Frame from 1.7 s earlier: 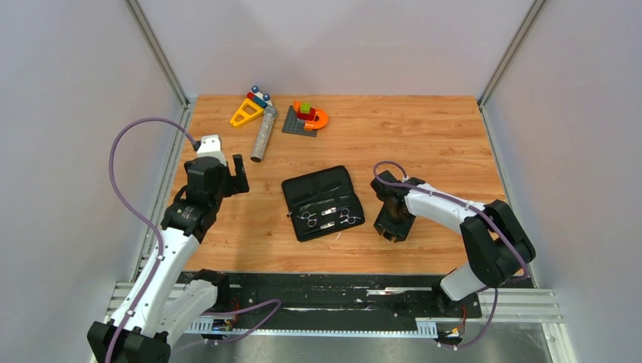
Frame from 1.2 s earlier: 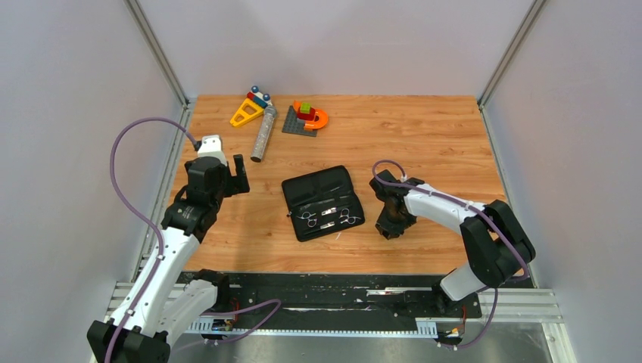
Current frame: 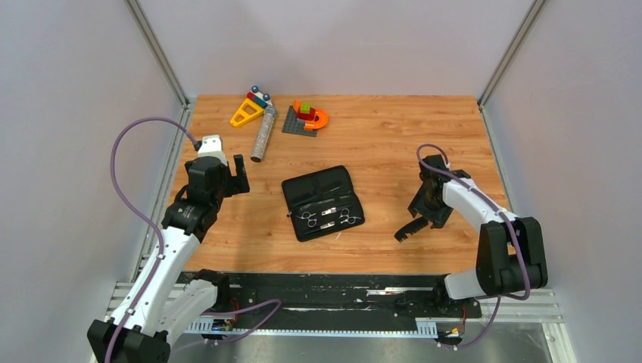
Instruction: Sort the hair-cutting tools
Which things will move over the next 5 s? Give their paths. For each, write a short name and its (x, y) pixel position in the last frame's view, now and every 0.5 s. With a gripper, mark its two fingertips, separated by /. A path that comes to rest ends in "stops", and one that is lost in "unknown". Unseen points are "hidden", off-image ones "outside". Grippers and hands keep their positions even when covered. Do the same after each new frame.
black comb: (419, 223) (413, 218) (406, 215) (392, 214) (391, 214) (391, 214) (387, 212) (383, 219) stops
robot's left gripper: (213, 179)/(243, 175) (213, 179)/(243, 175) (213, 179)/(243, 175) (215, 178)/(245, 175) (218, 178)/(247, 175) (226, 179)/(255, 178) (242, 183)/(269, 185) (266, 176)/(291, 182) (276, 175)/(301, 181) (314, 174)/(330, 178) (362, 184)/(367, 186)
robot's right gripper: (415, 217)/(431, 226) (417, 215)/(428, 222) (403, 208)/(412, 210) (398, 206)/(402, 206) (390, 201)/(400, 203) (387, 194)/(395, 195) (383, 189)/(388, 190) (376, 195)/(380, 194) (376, 195)/(381, 195) (383, 217)/(397, 220) (386, 216)/(399, 219)

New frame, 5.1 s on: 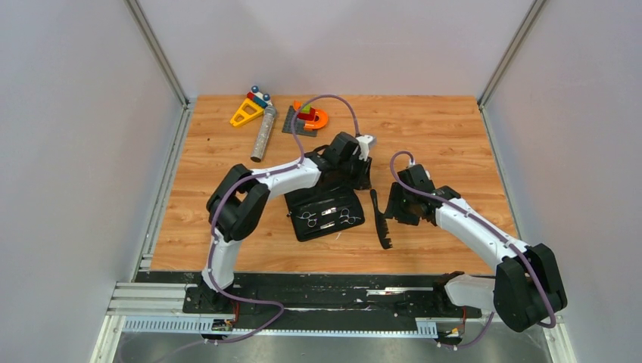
robot's left gripper: (368, 186)/(371, 187) (374, 193)/(375, 194) (376, 193)/(377, 193) (377, 193)/(377, 193) (377, 193)/(377, 193) (377, 193)/(378, 193) (372, 188)/(382, 191) (349, 147)/(365, 150) (357, 162)/(366, 163) (377, 182)/(380, 182) (382, 185)/(384, 186)
robot's right gripper: (386, 216)/(398, 219) (382, 220)/(395, 223) (380, 226)/(396, 229) (380, 243)/(397, 244) (380, 247)/(394, 246) (380, 248)/(389, 247) (378, 247)/(386, 246) (379, 240)/(380, 240) (373, 237)/(393, 238) (384, 233)/(407, 239) (385, 232)/(407, 239)

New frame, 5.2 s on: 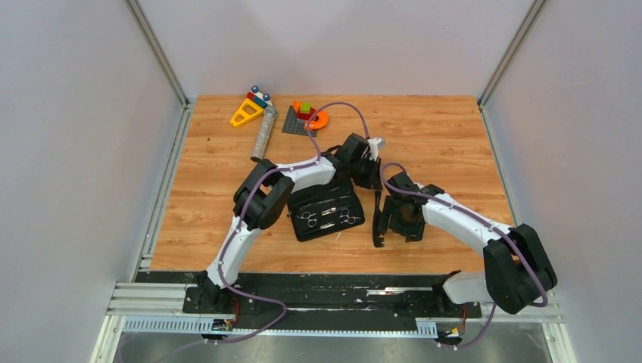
robot's left gripper: (381, 189)/(383, 190) (377, 191)/(378, 191) (374, 192)/(374, 192) (373, 192)/(374, 192) (373, 192)/(374, 192) (371, 191)/(374, 193) (353, 177)/(368, 181) (307, 173)/(331, 177) (261, 196)/(286, 197) (263, 203)/(287, 203) (277, 211)/(290, 210)
robot's right gripper: (384, 233)/(406, 239) (378, 233)/(399, 236) (373, 243)/(389, 243) (372, 244)/(383, 244) (374, 245)/(381, 245) (377, 243)/(391, 244) (390, 229)/(404, 233) (385, 204)/(395, 207) (386, 206)/(389, 206) (381, 211)/(381, 211) (375, 206)/(388, 208)

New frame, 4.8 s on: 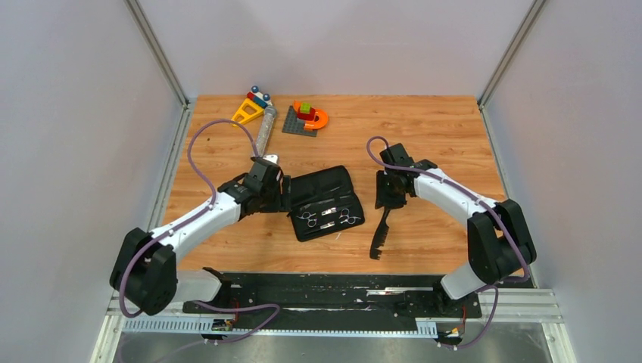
black comb: (381, 232) (381, 232) (381, 232) (381, 232) (381, 232) (381, 232) (378, 235) (341, 234) (331, 234) (331, 234) (324, 232)
open black case with scissors: (323, 204) (323, 204) (343, 196) (353, 179) (356, 171) stops
robot's left gripper: (269, 206)/(290, 206) (288, 210)/(294, 209) (312, 190)/(316, 189) (321, 166)/(325, 165) (304, 159)/(323, 156) (275, 174)/(300, 173) (250, 182)/(277, 181) (241, 192)/(268, 192) (260, 202)/(283, 201) (285, 196)/(305, 194) (297, 200)/(308, 198)
robot's right gripper: (377, 207)/(385, 207) (375, 207)/(388, 209) (364, 203)/(372, 204) (370, 174)/(376, 176) (380, 170)/(397, 174) (380, 208)/(395, 211) (378, 218)/(383, 219) (327, 226)/(330, 224) (334, 231)/(345, 222) (353, 252)/(365, 246) (354, 245)/(366, 239)

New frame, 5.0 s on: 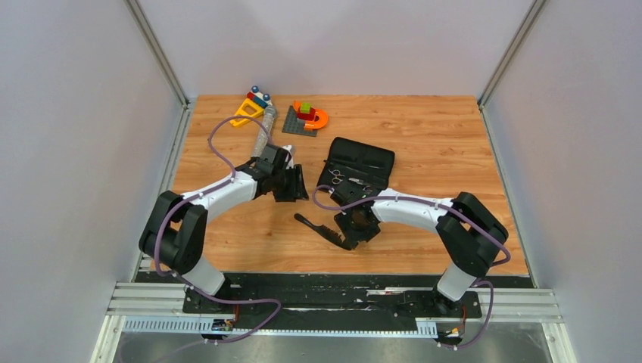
robot's left gripper: (297, 199)/(308, 198) (299, 207)/(302, 207) (296, 213)/(297, 213) (293, 218)/(293, 218) (293, 219)/(293, 219) (296, 216)/(296, 216) (291, 216)/(293, 217) (288, 215)/(291, 215) (291, 222)/(292, 222) stops
robot's right gripper: (354, 246)/(366, 239) (354, 235)/(366, 228) (353, 233)/(366, 226) (352, 231)/(364, 223) (348, 238)/(358, 227) (347, 248)/(355, 235) (347, 247)/(354, 233) stops

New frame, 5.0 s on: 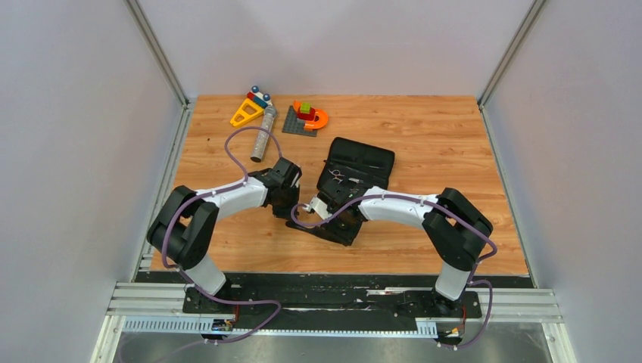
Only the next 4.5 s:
robot's left gripper: (296, 220)/(296, 220) (279, 209)/(291, 209) (269, 203)/(286, 199) (263, 207)/(284, 202) (257, 211)/(281, 206) (259, 216)/(283, 209) (260, 217)/(284, 210) (290, 212)/(313, 207) (307, 215)/(324, 210) (312, 225)/(329, 220)
robot's right gripper: (346, 244)/(350, 236) (347, 248)/(350, 241) (347, 250)/(349, 245) (344, 253)/(350, 241) (346, 251)/(351, 242) (344, 250)/(348, 244) (331, 238)/(336, 232) (372, 212)/(402, 210) (377, 210)/(408, 212) (377, 208)/(407, 211)

